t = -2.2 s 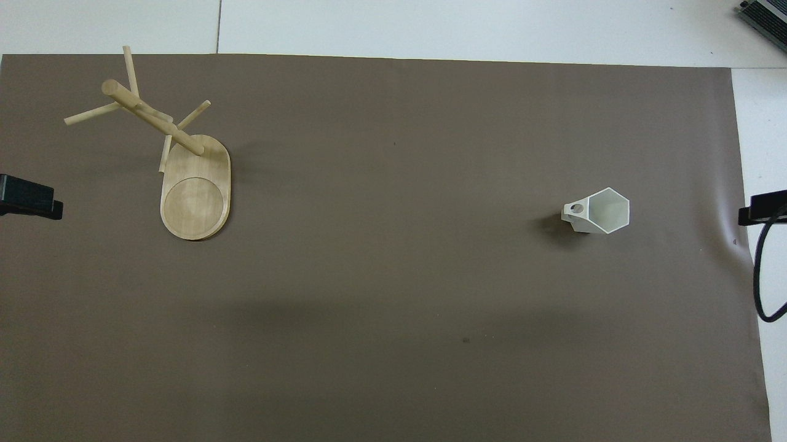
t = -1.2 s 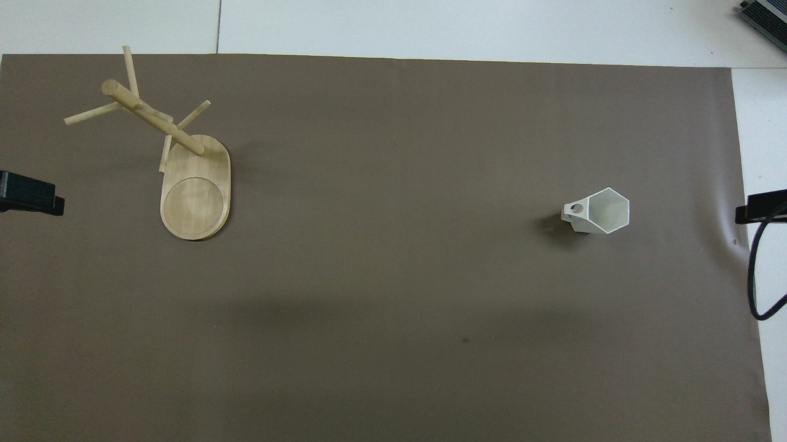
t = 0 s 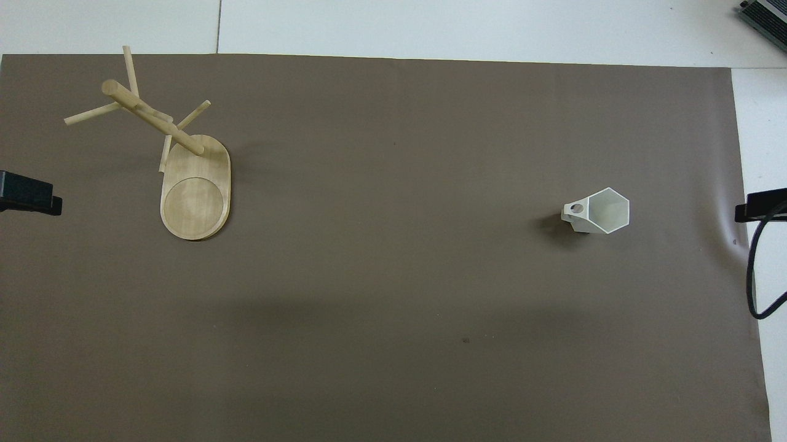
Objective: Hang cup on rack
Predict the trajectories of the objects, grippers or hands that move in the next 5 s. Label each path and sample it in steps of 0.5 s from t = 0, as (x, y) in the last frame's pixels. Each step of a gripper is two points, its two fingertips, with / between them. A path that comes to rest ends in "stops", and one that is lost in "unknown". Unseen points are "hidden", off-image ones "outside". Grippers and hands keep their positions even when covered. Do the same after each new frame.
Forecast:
robot's right gripper: outside/(741, 214) outside/(735, 211) (770, 209)/(708, 202) (727, 200)/(672, 194) (684, 207)/(635, 202) (663, 212)/(617, 208) (652, 214)/(607, 211) (648, 217)/(604, 215) (631, 217)/(608, 216) (620, 216)/(618, 216) (620, 216)/(618, 216)

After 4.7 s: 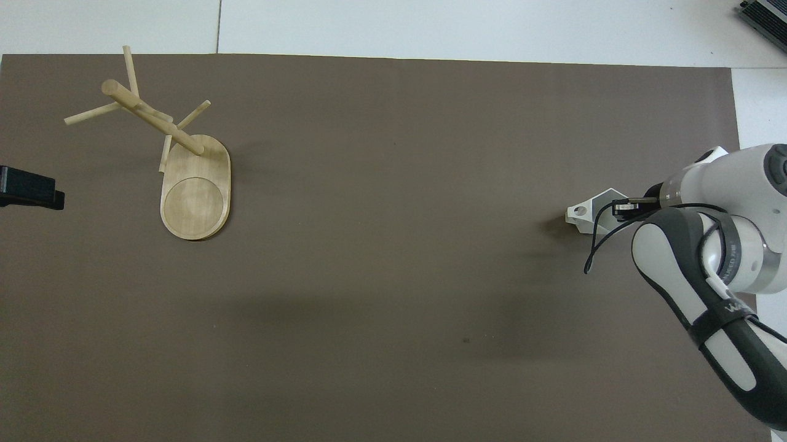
white hexagonal cup: (600, 212) (603, 209) (609, 199) (628, 193) (655, 190) (686, 184) (662, 176) (592, 172) (481, 167) (391, 156) (318, 155)
robot's left gripper: (55, 201)/outside (55, 201)/outside (55, 201)/outside (56, 208)/outside (57, 213)/outside (52, 213)/outside (61, 215)/outside (69, 215)/outside (118, 201)/(55, 228) (157, 168)/(121, 230) (187, 144)/(177, 216)
robot's right gripper: (619, 216)/(618, 216) (621, 213)/(619, 213) (627, 203)/(625, 203) (650, 198)/(648, 198) (685, 196)/(683, 196) (719, 190)/(717, 190) (692, 183)/(690, 183) (614, 178)/(613, 178) (512, 178)/(510, 177) (416, 174)/(415, 173) (344, 173)/(342, 171)

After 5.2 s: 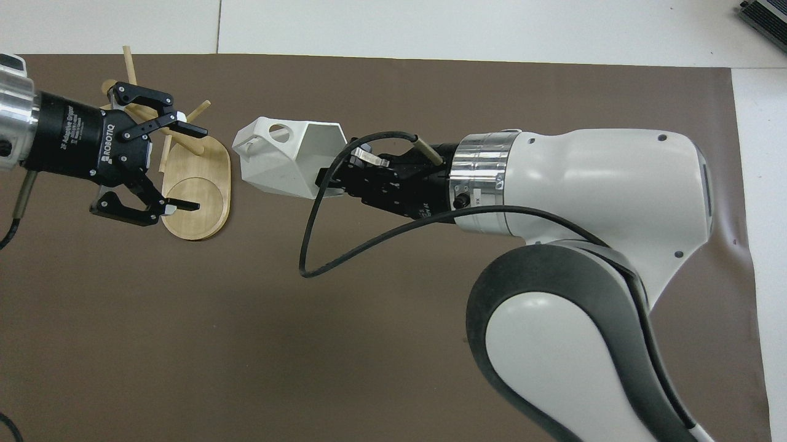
white hexagonal cup: (291, 157) (257, 192) (247, 200) (240, 206) (245, 202) stops
robot's left gripper: (203, 136)/(195, 203) (230, 133)/(220, 198) (229, 156)/(212, 220) (219, 162)/(201, 228) (220, 199)/(198, 264) (222, 195)/(204, 262) (232, 186)/(221, 254) (234, 189)/(224, 256) (230, 184)/(222, 252) (226, 177)/(220, 245) (235, 180)/(230, 248)
robot's right gripper: (322, 179)/(320, 178) (287, 212)/(285, 211) (283, 216)/(281, 215) (275, 223)/(272, 222) (281, 218)/(278, 217) stops

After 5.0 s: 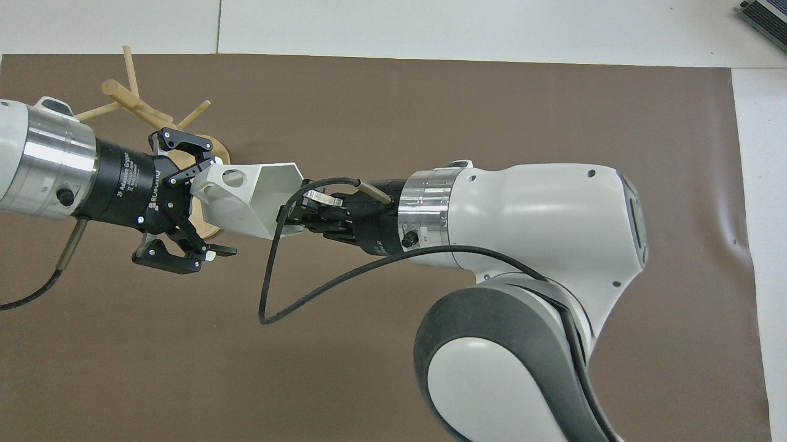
white hexagonal cup: (248, 200) (248, 200) (246, 204) (244, 204) (241, 201) (231, 185) (221, 156) (213, 149) (212, 139) (209, 132) (197, 123)
robot's left gripper: (235, 180)/(230, 248) (233, 181)/(229, 249) (235, 186)/(232, 237) (234, 187)/(232, 237) (230, 185)/(228, 235) (217, 177)/(220, 225) (199, 159)/(216, 199) (190, 161)/(213, 192) (192, 156)/(217, 181) (190, 152)/(217, 173) (177, 145)/(205, 164)
robot's right gripper: (283, 216)/(281, 215) (283, 217)/(281, 216) (282, 220)/(280, 219) (282, 220)/(280, 219) (293, 224)/(270, 211) (314, 231)/(262, 202) (319, 229)/(267, 203) (378, 199)/(324, 187) (476, 174)/(424, 185) (582, 163)/(529, 175) (679, 157)/(620, 163)

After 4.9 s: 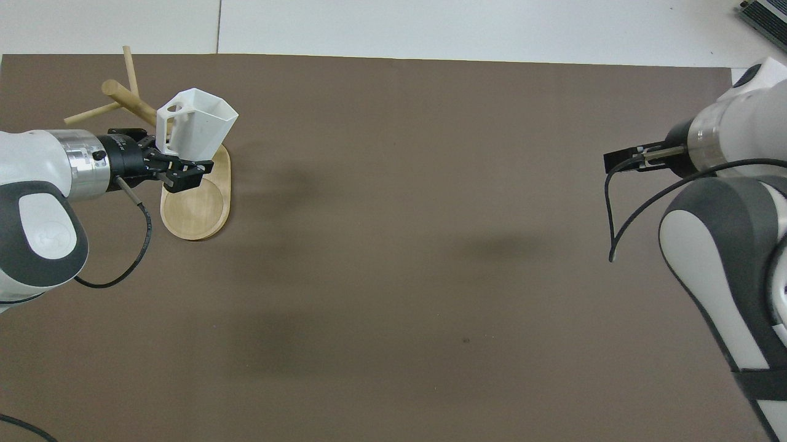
white hexagonal cup: (198, 124) (188, 119) (180, 115) (171, 115) (175, 119) stops
robot's left gripper: (179, 146)/(207, 165) (172, 142)/(202, 157) (166, 141)/(196, 153) (162, 144)/(192, 151) (164, 148)/(194, 154) (158, 149)/(199, 158) (153, 156)/(193, 175) (128, 160)/(165, 200) (143, 168)/(142, 230) (142, 178)/(106, 231) (127, 193)/(67, 219)
robot's right gripper: (667, 157)/(608, 164) (716, 169)/(656, 170) (741, 195)/(679, 194) (778, 210)/(711, 208) outside/(733, 211) stops

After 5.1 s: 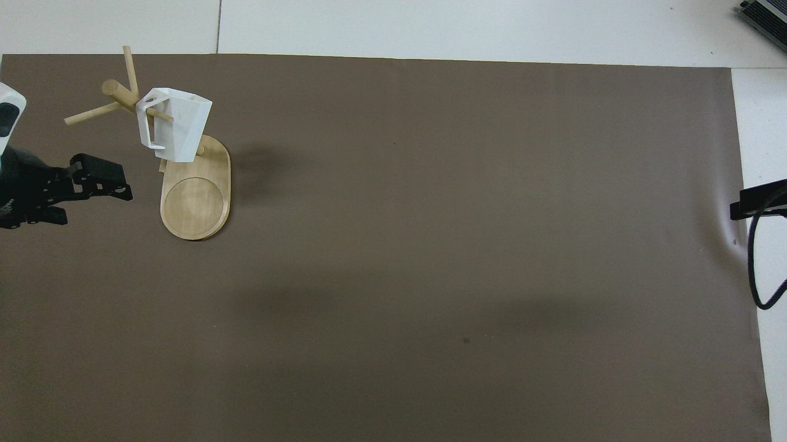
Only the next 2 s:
robot's left gripper: (124, 193)/(62, 216) (108, 200)/(40, 207) (104, 201)/(35, 207) (105, 205)/(36, 210) (90, 212)/(19, 219)

